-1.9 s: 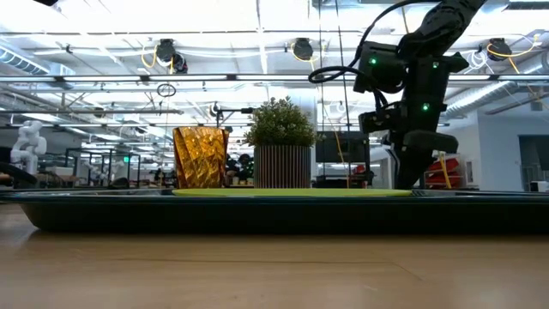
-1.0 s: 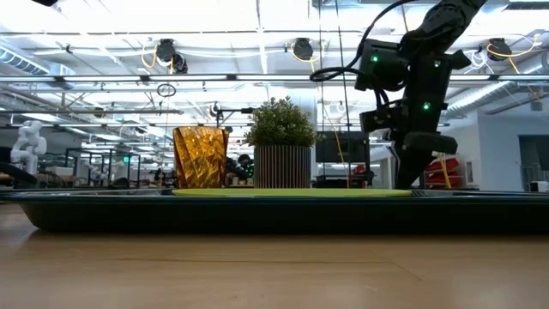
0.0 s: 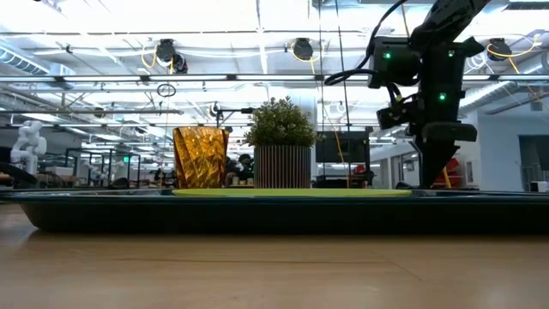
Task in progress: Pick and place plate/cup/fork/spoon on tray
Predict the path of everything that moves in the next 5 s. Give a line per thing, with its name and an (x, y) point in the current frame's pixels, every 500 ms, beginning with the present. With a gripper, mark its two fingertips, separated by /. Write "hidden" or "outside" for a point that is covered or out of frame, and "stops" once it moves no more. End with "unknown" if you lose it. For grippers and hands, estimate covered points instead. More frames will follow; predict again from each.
robot's left gripper: outside outside outside outside outside (88, 2)/outside outside outside (162, 13)/(162, 13) (130, 71)/(130, 70) (119, 55)/(119, 55)
robot's right gripper: (427, 183)/(427, 183) (434, 196)/(434, 196) (429, 195)/(429, 195) (434, 154)/(434, 154) (395, 50)/(395, 50) (425, 48)/(425, 48) (448, 70)/(448, 70) (459, 81)/(459, 81) (458, 83)/(458, 83) (448, 89)/(448, 89) (442, 89)/(442, 89)

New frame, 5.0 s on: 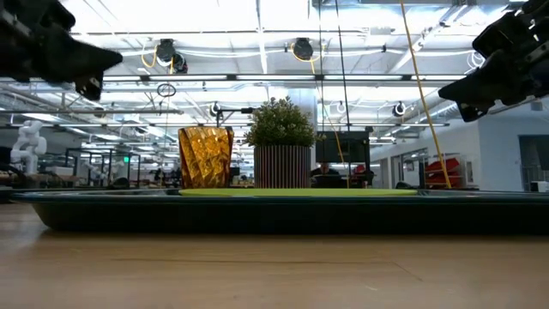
robot's left gripper: (119, 55)/(119, 55) (131, 71)/(131, 71) (135, 86)/(134, 86) stops
robot's right gripper: (442, 89)/(442, 89) (448, 81)/(448, 81) (437, 80)/(437, 80) (458, 56)/(458, 56) (435, 54)/(435, 54) (439, 86)/(439, 86) stops

